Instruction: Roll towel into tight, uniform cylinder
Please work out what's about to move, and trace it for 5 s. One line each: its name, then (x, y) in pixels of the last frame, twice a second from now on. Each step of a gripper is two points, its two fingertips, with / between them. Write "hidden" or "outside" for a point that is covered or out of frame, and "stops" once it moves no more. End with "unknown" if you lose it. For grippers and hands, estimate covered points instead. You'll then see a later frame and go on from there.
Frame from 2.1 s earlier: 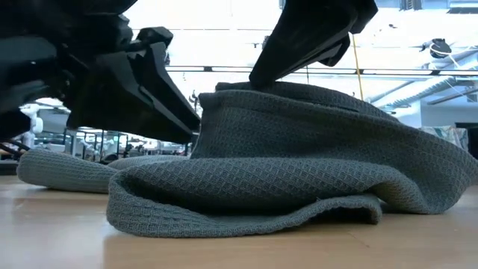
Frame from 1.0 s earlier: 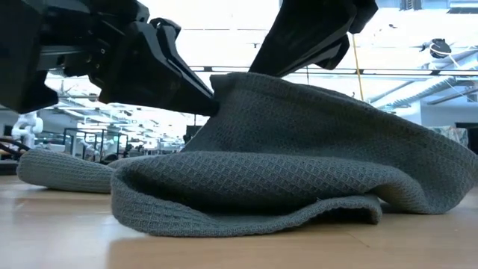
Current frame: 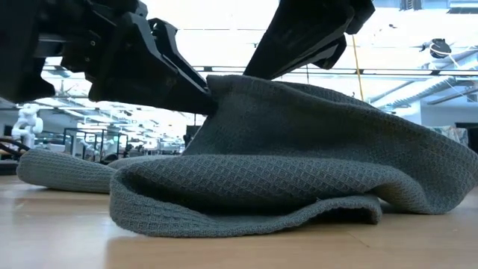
gray waffle-weave towel: (273, 160) (273, 160) (273, 159) (273, 158) (273, 157) (273, 156) (273, 154) (273, 155) (273, 155) (273, 155) (273, 150)
robot's left gripper: (216, 100)/(212, 107) (218, 100)/(212, 107) (220, 115)/(215, 123) (228, 104)/(225, 111) (229, 104)/(229, 105) (229, 105)/(228, 105) (232, 98)/(232, 98) (217, 98)/(216, 100) (233, 75)/(230, 65) (243, 82)/(243, 75) (244, 80)/(244, 80)
robot's right gripper: (248, 85)/(248, 85) (248, 85)/(248, 85) (254, 87)/(254, 87) (254, 77)/(254, 77) (254, 78)/(254, 78) (265, 50)/(268, 70) (252, 90)/(259, 100) (256, 97)/(257, 98) (260, 100)/(260, 100) stops

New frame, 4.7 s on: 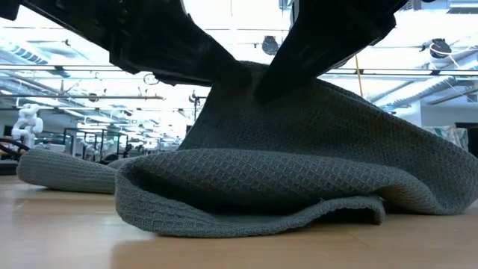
gray waffle-weave towel: (273, 155) (273, 146) (245, 106) (239, 109) (248, 105) (253, 99) (258, 93) (251, 97) (248, 98) stops
robot's left gripper: (244, 83)/(244, 79) (245, 53)/(245, 52) outside outside outside outside outside outside outside outside outside
robot's right gripper: (260, 100)/(260, 100) (302, 77)/(299, 82) (426, 81)/(401, 76) (398, 104)/(393, 102) (369, 14)/(369, 14) outside outside outside outside/(459, 26) outside outside/(442, 48)

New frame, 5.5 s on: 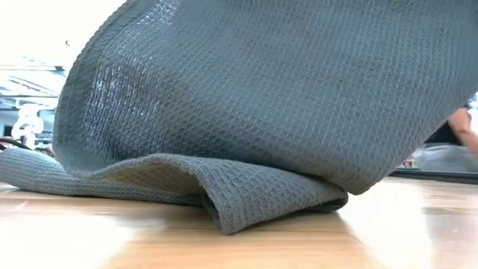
gray waffle-weave towel: (248, 99) (257, 96) (282, 84) (289, 72) (243, 60) (245, 60) (240, 60) (233, 62) (226, 64) (260, 71) (259, 82)

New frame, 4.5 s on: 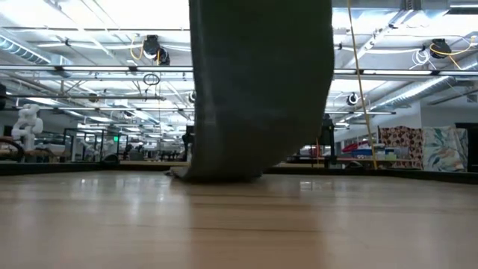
gray waffle-weave towel: (260, 71) (259, 82) (251, 89) (241, 95) (226, 103) (209, 93) (204, 93) (235, 93) (239, 70) (252, 76) (243, 96)
robot's left gripper: outside outside outside outside (159, 1)/outside outside outside outside outside outside outside

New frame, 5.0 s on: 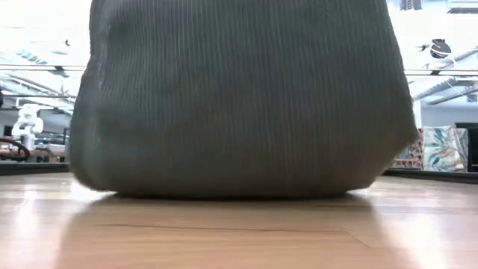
gray waffle-weave towel: (243, 96) (241, 112) (245, 91) (211, 56) (246, 91) (239, 103) (220, 109) (210, 99) (188, 82) (165, 90) (176, 106)
robot's left gripper: outside (116, 23)/(115, 21) outside outside outside outside outside outside outside outside outside

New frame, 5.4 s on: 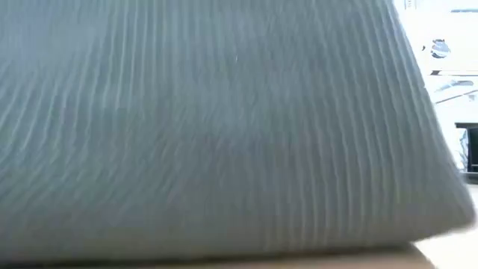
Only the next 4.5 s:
gray waffle-weave towel: (205, 123) (204, 130) (203, 136) (202, 142) (274, 155) (280, 152) (280, 149) stops
robot's left gripper: outside outside outside outside (113, 52)/(116, 38) (170, 130)/(179, 123) (169, 159)/(184, 154) (177, 170)/(192, 166) (181, 172)/(188, 170) (183, 153)/(183, 153)
robot's right gripper: outside outside (300, 27)/(300, 27) (300, 22)/(300, 22) (291, 15)/(291, 15) outside outside outside stops

